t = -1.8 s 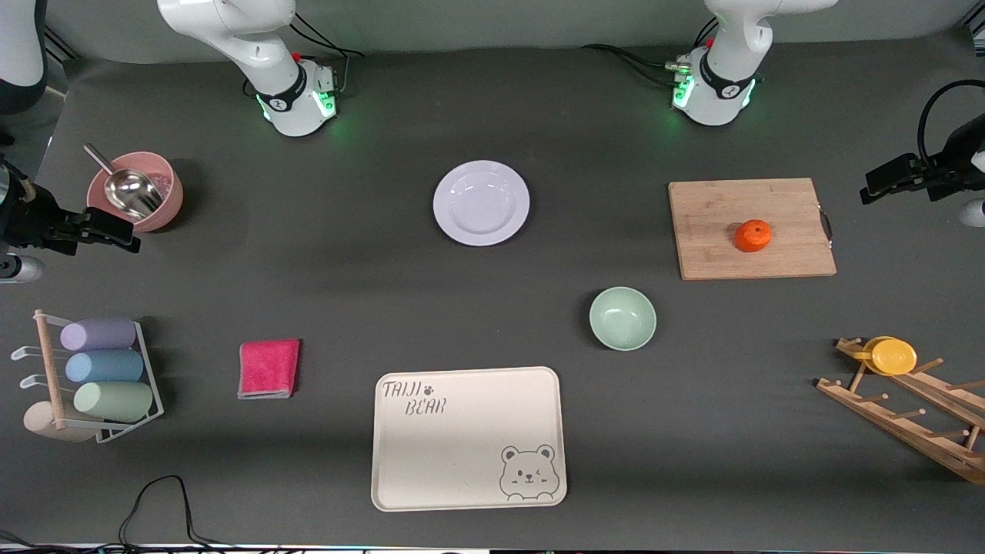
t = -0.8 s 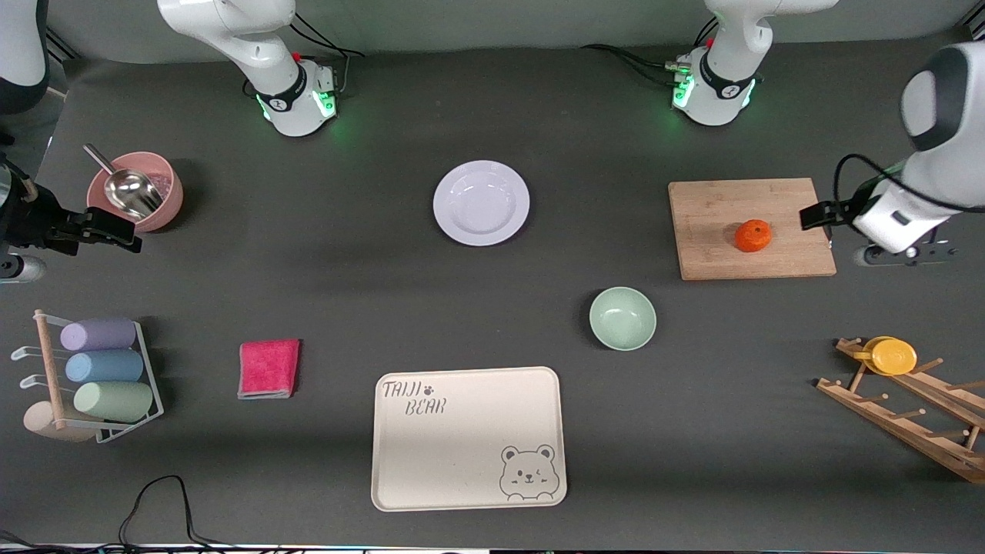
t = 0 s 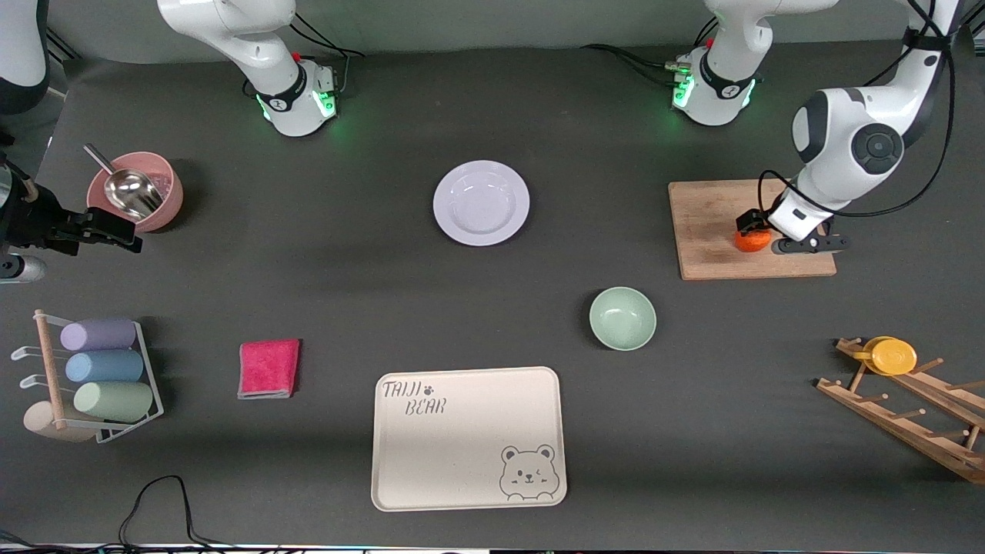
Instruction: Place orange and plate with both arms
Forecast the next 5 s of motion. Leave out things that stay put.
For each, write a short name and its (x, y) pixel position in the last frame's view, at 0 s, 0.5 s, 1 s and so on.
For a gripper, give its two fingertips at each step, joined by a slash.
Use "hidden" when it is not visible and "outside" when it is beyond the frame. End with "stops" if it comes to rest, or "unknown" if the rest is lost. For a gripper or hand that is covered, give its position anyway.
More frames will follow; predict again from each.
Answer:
orange: (753, 235) (751, 236) (749, 238) (751, 241) (765, 249) (738, 236) (637, 185) (537, 128) (509, 140) (496, 165) (483, 191)
robot's left gripper: (744, 232)/(785, 230) (734, 229)/(774, 226) (729, 230)/(768, 228) (734, 233)/(762, 231) (747, 244)/(775, 242) (740, 237)/(773, 237) (595, 162)/(631, 161) (509, 112)/(544, 111) (479, 149)/(510, 145) (469, 180)/(496, 175) (465, 191)/(490, 184)
robot's right gripper: (80, 250)/(138, 247) (80, 250)/(138, 247) (80, 249)/(138, 247) (104, 203)/(162, 201) (168, 150)/(222, 148) (191, 137)/(242, 134) (231, 146)/(268, 132) (280, 166)/(302, 149) (297, 187)/(307, 170) (329, 203)/(334, 186) (349, 209)/(353, 189)

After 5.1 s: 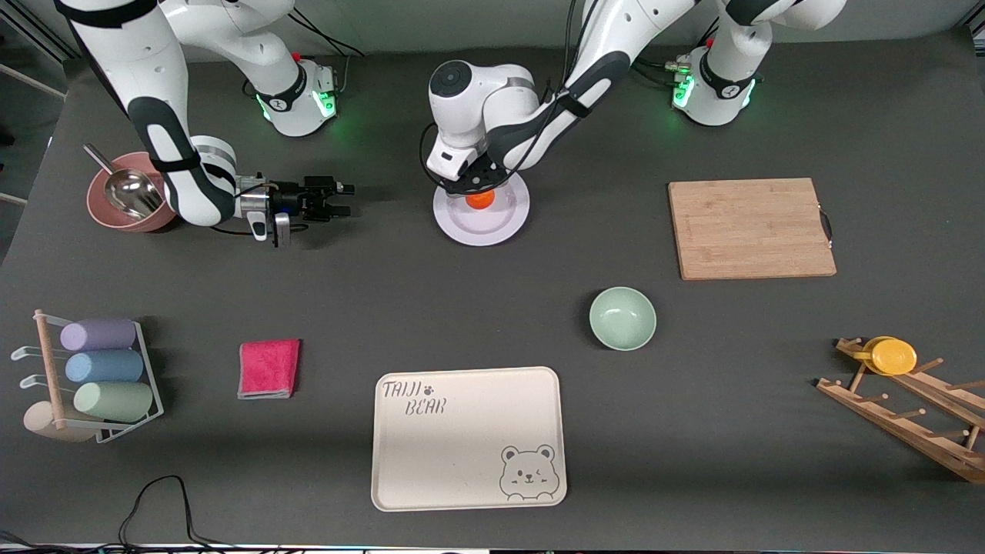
orange: (480, 195) (479, 198) (481, 200) (482, 200) hidden hidden hidden (482, 200) (483, 201) (479, 207) (476, 215)
robot's left gripper: (463, 191)/(489, 185) (461, 194)/(487, 187) (465, 197)/(490, 190) (457, 199)/(493, 189) (473, 228)/(514, 219) (578, 269)/(630, 262) (725, 275)/(783, 268) (804, 265)/(863, 259) (844, 254)/(905, 249) (834, 252)/(896, 249) (834, 252)/(897, 249)
robot's right gripper: (351, 209)/(354, 190) (352, 209)/(356, 190) (358, 204)/(360, 194) (360, 202)/(361, 194) (364, 204)/(366, 196) (394, 207)/(395, 199) (426, 207)/(428, 199) (442, 207)/(444, 199) (445, 204)/(445, 204) (440, 214)/(440, 214) (429, 210)/(428, 209)

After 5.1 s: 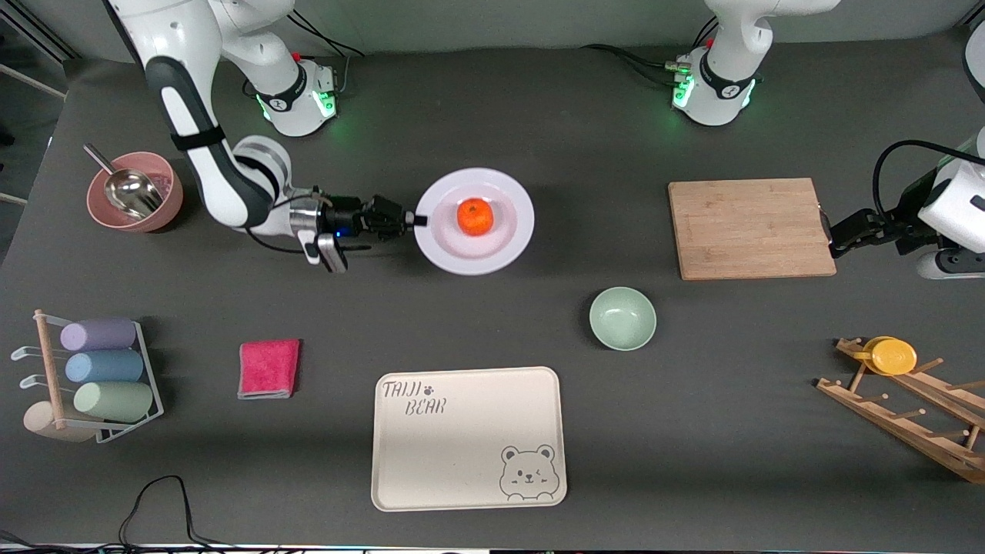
orange: (476, 217) (469, 315) (476, 392) (474, 405) stops
pale lavender plate: (474, 222) (468, 320) (474, 398) (473, 409) stops
robot's right gripper: (429, 221)/(428, 220) (419, 322)/(419, 322) (423, 396)/(423, 396) (426, 406)/(426, 406) (428, 405)/(428, 405) (428, 405)/(428, 405) (427, 406)/(429, 403) (424, 408)/(427, 403) (415, 407)/(423, 401) (350, 413)/(374, 398) (238, 364)/(276, 353)

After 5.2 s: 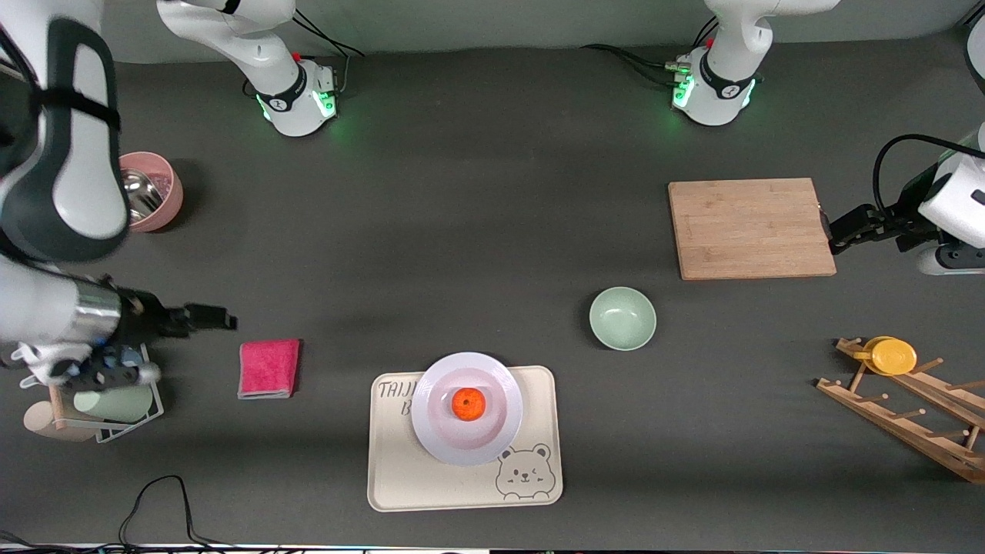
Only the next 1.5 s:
robot's right gripper: (192, 333)/(236, 326) (125, 259)/(178, 255) (88, 266)/(144, 265) (83, 265)/(140, 264)

